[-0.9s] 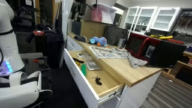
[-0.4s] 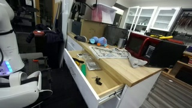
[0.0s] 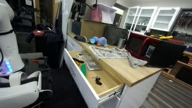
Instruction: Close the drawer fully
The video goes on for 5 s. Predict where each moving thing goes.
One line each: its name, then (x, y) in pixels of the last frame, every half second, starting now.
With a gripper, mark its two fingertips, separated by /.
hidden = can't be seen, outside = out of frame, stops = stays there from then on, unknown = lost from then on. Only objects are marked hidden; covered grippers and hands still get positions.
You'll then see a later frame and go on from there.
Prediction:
white drawer with wooden interior: (87, 73) (87, 73) (87, 73) (87, 73) (87, 73) (87, 73) (87, 73) (87, 73) (87, 73) (88, 72) (91, 72)
gripper: (79, 22)/(73, 19) (79, 33)/(74, 30) (78, 48)/(74, 44) (76, 61)/(73, 56) (77, 61)/(73, 56) (76, 64)/(73, 59) (72, 71)/(71, 63) (72, 74)/(71, 70) (77, 73)/(77, 73) (78, 75)/(78, 75) (83, 76)/(83, 76)

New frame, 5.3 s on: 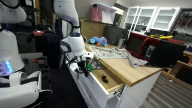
white drawer with wooden interior: (92, 71) (97, 70) (100, 69) (103, 68) stops
gripper: (87, 77)/(87, 77) (94, 75)/(94, 75) (100, 75)/(100, 75) (104, 74)/(103, 74) (95, 73)/(95, 73) (82, 66)/(82, 66) (77, 52)/(77, 52) (75, 42)/(75, 42) (74, 36)/(74, 36) (74, 32)/(74, 32) (74, 30)/(73, 30)

